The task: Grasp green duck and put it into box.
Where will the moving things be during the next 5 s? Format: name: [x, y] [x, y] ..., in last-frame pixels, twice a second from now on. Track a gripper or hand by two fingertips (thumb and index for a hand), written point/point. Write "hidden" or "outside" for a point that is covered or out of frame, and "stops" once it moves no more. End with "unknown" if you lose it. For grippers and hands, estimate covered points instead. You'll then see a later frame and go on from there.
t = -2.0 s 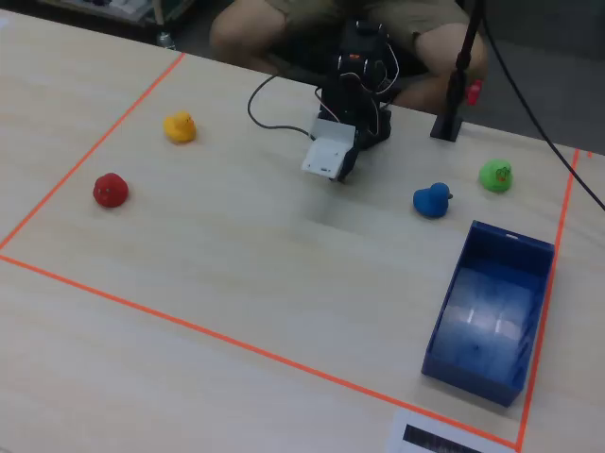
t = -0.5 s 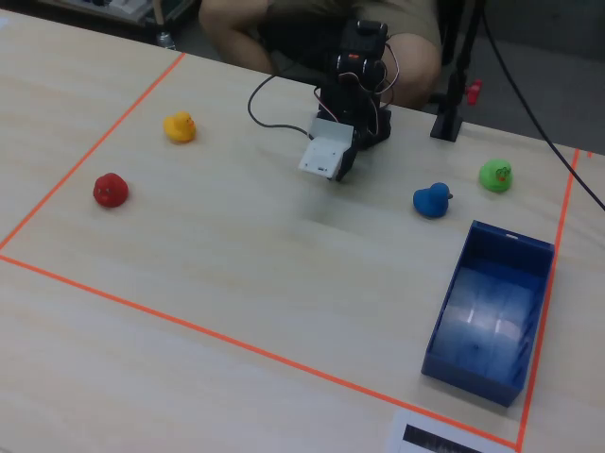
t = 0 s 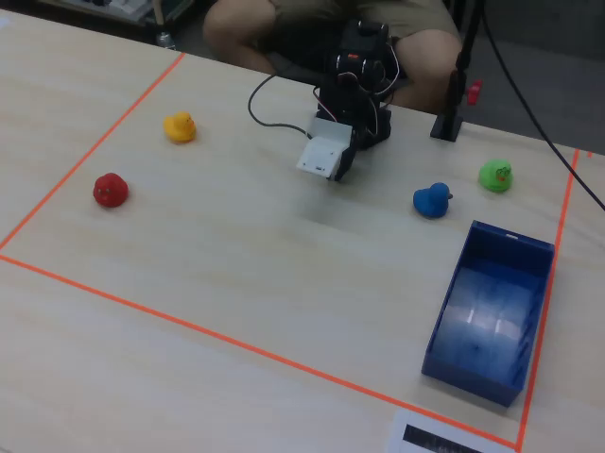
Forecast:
gripper: [331, 181]/[331, 181] [331, 181]/[332, 181] [315, 178]/[321, 180] [362, 127]/[380, 129] [427, 130]/[456, 124] [447, 134]/[487, 120] [464, 182]/[507, 169] [489, 206]/[526, 190] [506, 198]/[540, 183] [507, 195]/[541, 181] [483, 195]/[512, 185]

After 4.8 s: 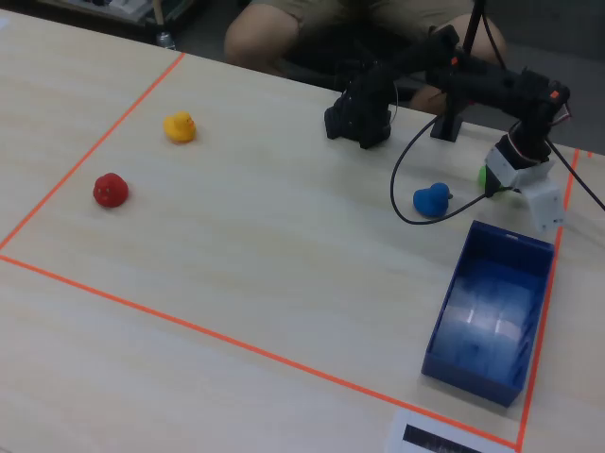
green rubber duck: [493, 176] [491, 175] [488, 173] [486, 173] [488, 173] [502, 171] [509, 212] [516, 252] [488, 296] [476, 315] [482, 315]
gripper: [491, 197]/[520, 187] [473, 192]/[502, 183] [478, 181]/[505, 172] [467, 177]/[478, 174] [480, 175]/[487, 173] [492, 174]/[500, 172] [515, 220]/[526, 218] [509, 252]/[521, 250] [500, 255]/[523, 251] [469, 169]/[469, 169] [394, 150]/[394, 150]

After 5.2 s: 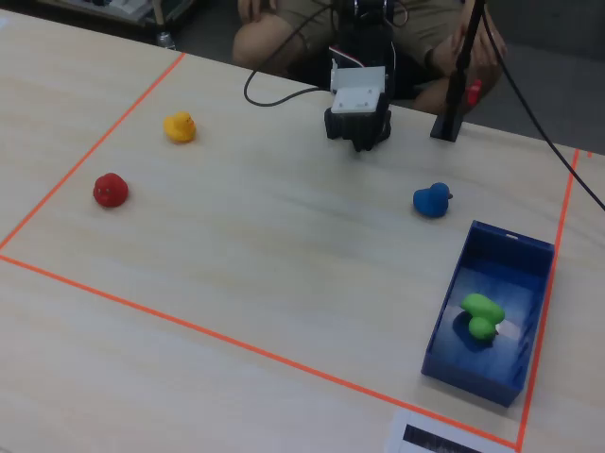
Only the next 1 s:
human hand on the left: [274, 9]/[256, 21] [269, 42]/[248, 53] [263, 62]/[242, 67]
human hand on the right: [454, 50]/[475, 65] [459, 78]/[474, 92] [457, 88]/[471, 101]
gripper: [362, 154]/[362, 154] [340, 182]/[340, 182] [321, 180]/[324, 181]

